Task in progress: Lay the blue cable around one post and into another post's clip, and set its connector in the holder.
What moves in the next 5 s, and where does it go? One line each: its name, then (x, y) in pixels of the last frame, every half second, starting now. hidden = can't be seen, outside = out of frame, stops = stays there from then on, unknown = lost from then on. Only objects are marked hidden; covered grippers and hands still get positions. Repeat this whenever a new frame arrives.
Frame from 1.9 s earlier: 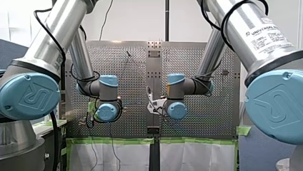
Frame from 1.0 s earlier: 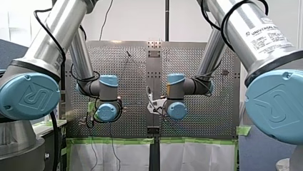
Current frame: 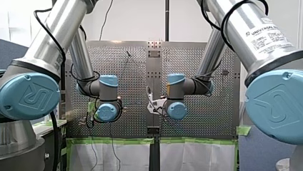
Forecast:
blue cable: (111, 128) (110, 129) (110, 129) (109, 129) (109, 129) (109, 129) (110, 123) (116, 115) (118, 106) (118, 102) (116, 97)
robot's left gripper: (119, 104) (119, 104) (119, 106) (119, 106) (119, 106) (118, 108) (115, 102) (117, 83) (116, 63) (113, 41) (113, 36)
robot's right gripper: (164, 101) (164, 101) (166, 106) (166, 107) (166, 107) (165, 105) (161, 87) (162, 62) (164, 40) stops

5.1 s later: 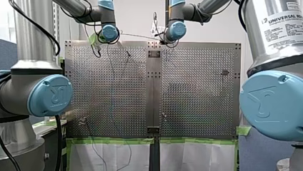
blue cable: (113, 96) (110, 96) (111, 97) (111, 99) (112, 100) (112, 102) (116, 101) (131, 91) (149, 80) (148, 84) (148, 85)
robot's left gripper: (112, 35) (110, 40) (113, 53) (114, 57) (117, 60) (118, 62) stops
robot's right gripper: (163, 40) (164, 37) (166, 37) (168, 42) (174, 54) (179, 63) (189, 76) (197, 101) (206, 123) (210, 147) (220, 158)

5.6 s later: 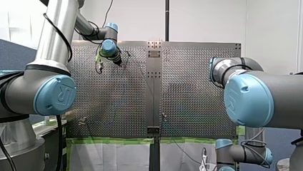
robot's left gripper: (120, 62) (119, 62) (119, 62) (120, 62) (120, 62) (120, 62) (120, 62) (119, 62) (120, 64) (118, 65) (111, 55)
robot's right gripper: outside (211, 160) (206, 146) (204, 130) (204, 112) (203, 106) stops

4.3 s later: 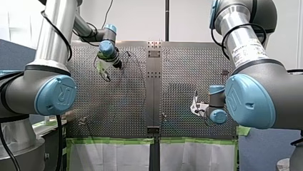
robot's left gripper: (119, 66) (114, 59) (106, 49) (107, 39) (112, 39) (117, 41) stops

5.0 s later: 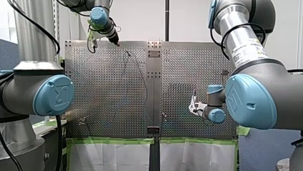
robot's left gripper: (117, 40) (117, 40) (117, 40) (118, 43) (125, 51) (132, 74) (137, 95) (149, 107) (146, 115) (156, 107) (162, 103)
robot's right gripper: (201, 107) (201, 107) (201, 107) (201, 107) (201, 107) (201, 108) (201, 108) (200, 108) (198, 98) (194, 95) (190, 94)

